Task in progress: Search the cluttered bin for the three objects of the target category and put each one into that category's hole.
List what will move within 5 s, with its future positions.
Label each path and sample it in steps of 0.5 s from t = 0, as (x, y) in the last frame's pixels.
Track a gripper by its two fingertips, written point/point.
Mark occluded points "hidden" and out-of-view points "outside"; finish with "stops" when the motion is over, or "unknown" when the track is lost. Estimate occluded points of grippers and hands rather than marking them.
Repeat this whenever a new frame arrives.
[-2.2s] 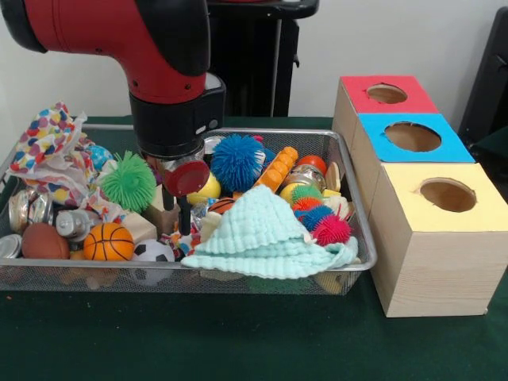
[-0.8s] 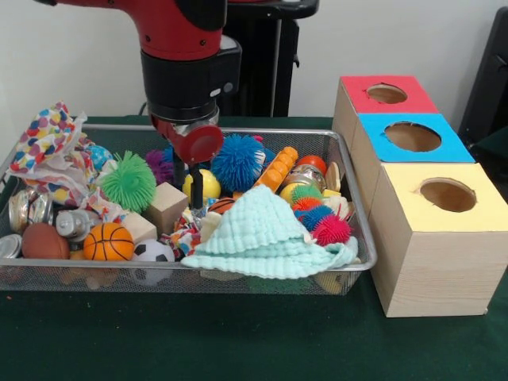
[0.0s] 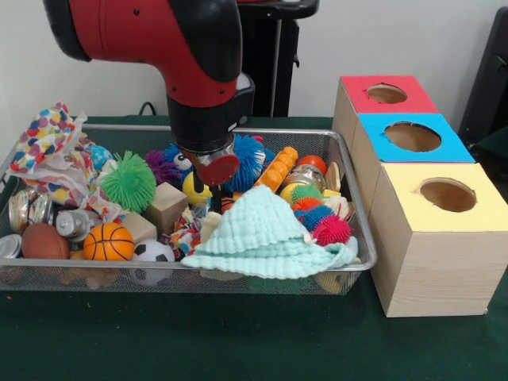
small crumpled polka-dot paper: (183, 236) (182, 235) (180, 234) (176, 238) (173, 239) (174, 236) (172, 214) (162, 184) (146, 160) (137, 167) (133, 179)
crushed clear plastic bottle: (208, 221) (208, 224) hidden hidden hidden hidden (197, 228) stops
green spiky ball: (129, 183) (128, 183) (125, 182) (111, 180) (100, 180) stops
gripper: (212, 211)/(199, 194) (207, 222)/(194, 205) (199, 227)/(186, 209) (187, 236)/(176, 218) (178, 234)/(178, 234) (183, 235)/(183, 235) (181, 194)/(181, 194) (163, 134)/(163, 134) (153, 133)/(153, 133) (143, 138)/(143, 138) (136, 159)/(136, 159)

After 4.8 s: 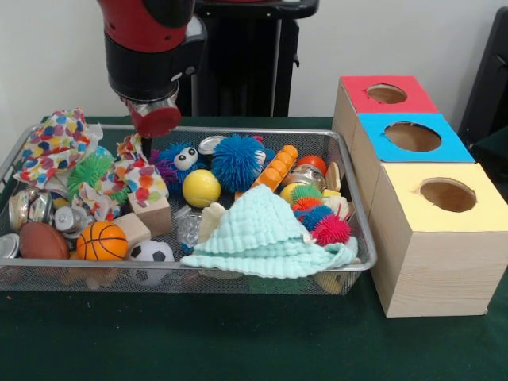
small crumpled polka-dot paper: (133, 175) (132, 186) (131, 187) (130, 192) (129, 193) (151, 206) (166, 216) stops
gripper: (139, 149)/(139, 149) (134, 162)/(134, 162) (125, 168)/(125, 168) (111, 182)/(103, 168) (105, 182)/(94, 161) (111, 175)/(102, 154) (133, 139)/(126, 117) (140, 162)/(132, 141) (150, 204)/(141, 186) (172, 218)/(162, 201) (193, 223)/(181, 206)

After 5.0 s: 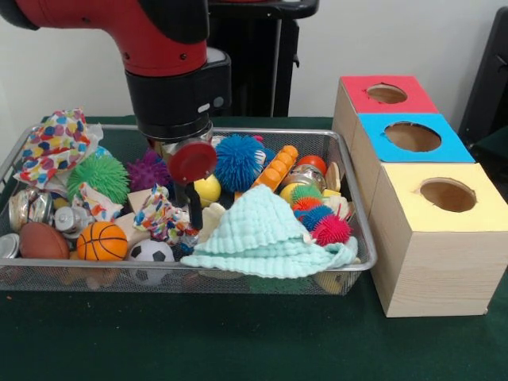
small crumpled polka-dot paper: (166, 217) (166, 217) (166, 216) (164, 214) (162, 213) (156, 213) (156, 213) (157, 213) (156, 214) (166, 225) (169, 225)
mint green cloth: (265, 240) (265, 240) (262, 235) (253, 233) (251, 234) (245, 235) (246, 236) (245, 234) (245, 230) (250, 214) (248, 194)
cream cloth: (264, 233) (264, 233) (262, 233) (257, 231) (255, 232) (250, 233) (251, 234) (250, 232) (250, 228) (255, 206) (252, 190)
orange striped tiger toy: hidden hidden hidden hidden hidden hidden hidden hidden hidden (237, 160) (234, 119)
multicolored spiky caterpillar toy: (318, 215) (318, 215) (316, 215) (309, 214) (308, 214) (305, 214) (305, 214) (305, 214) (306, 214) (317, 216) (329, 229)
gripper: (193, 223)/(181, 206) (211, 234)/(197, 217) (223, 237)/(208, 219) (205, 238)/(192, 220) (201, 243)/(188, 225) (187, 245)/(176, 227) (192, 247)/(181, 230) (188, 240)/(186, 239) (187, 233)/(186, 232) (210, 173)/(209, 171) (204, 136)/(203, 134)

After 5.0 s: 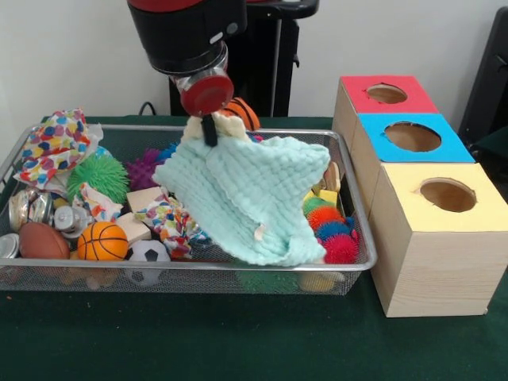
small crumpled polka-dot paper: (169, 225) (169, 225) (167, 225) (165, 225) (162, 222) (148, 211) (129, 203) (128, 203) (129, 203) (130, 203) (133, 206)
mint green cloth: (248, 194) (233, 192) (196, 180) (149, 162) (129, 150) (109, 133) (92, 125) (89, 131) (86, 175) (95, 181) (101, 182)
cream cloth: (252, 190) (241, 189) (214, 178) (164, 162) (142, 149) (123, 132) (108, 125) (106, 130) (94, 159) (109, 168) (115, 171)
orange striped tiger toy: (234, 119) (217, 114) (177, 93) (139, 76) (115, 65) (96, 51) (81, 45) (78, 54) (63, 129) (83, 150) (93, 155)
multicolored spiky caterpillar toy: (329, 229) (329, 230) (327, 239) stops
gripper: (204, 136)/(203, 134) (187, 130)/(186, 128) (146, 104)/(145, 101) (102, 82)/(101, 79) (84, 72)/(84, 69) (61, 52)/(60, 49) (44, 39)/(43, 37) (44, 47)/(44, 45) (28, 123)/(28, 121) (55, 158)/(54, 156) (71, 165)/(68, 158)

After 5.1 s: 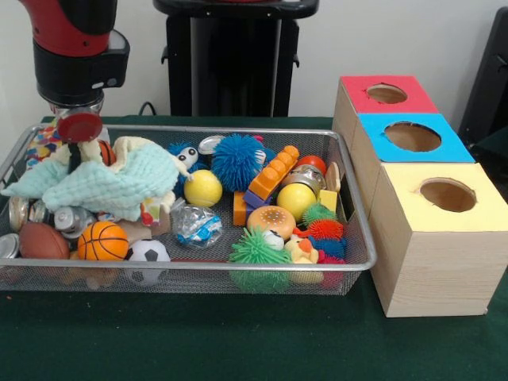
orange striped tiger toy: (95, 156) (95, 156) (91, 150) (76, 144) (62, 147) stops
gripper: (71, 167)/(67, 157) (73, 171)/(65, 152) (73, 162)/(64, 143) (62, 145)/(52, 126) (33, 136)/(25, 117) (42, 150)/(36, 133) (85, 154)/(77, 137) (140, 156)/(128, 140) (196, 175)/(179, 160) (210, 217)/(192, 203) (211, 220)/(193, 204)

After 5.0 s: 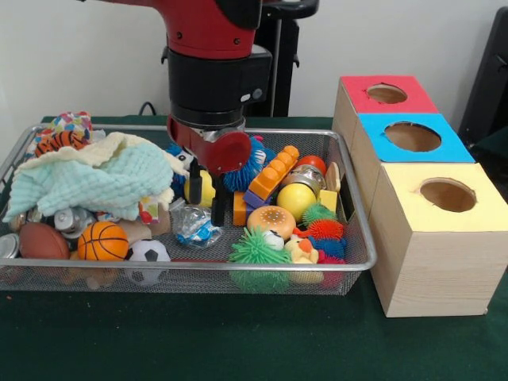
small crumpled polka-dot paper: (133, 205) (133, 205) (133, 205) (133, 205) (129, 202) (127, 201) (122, 205) stops
mint green cloth: (93, 183) (93, 183) (93, 183) (91, 183) (83, 181) (78, 182) (74, 185) (76, 185) (83, 186) stops
cream cloth: (106, 168) (106, 168) (106, 168) (104, 168) (95, 166) (93, 165) (94, 169) (96, 171) (99, 173) stops
crushed clear plastic bottle: (196, 225) (196, 225) (196, 225) (210, 227) stops
gripper: (211, 220)/(193, 204) (202, 215)/(186, 199) (191, 225)/(177, 208) (188, 250)/(176, 233) (172, 238)/(161, 221) (168, 214)/(159, 196) (148, 205)/(143, 188) (164, 205)/(157, 188) (227, 199)/(212, 182) (237, 193)/(221, 176) (205, 198)/(192, 180)

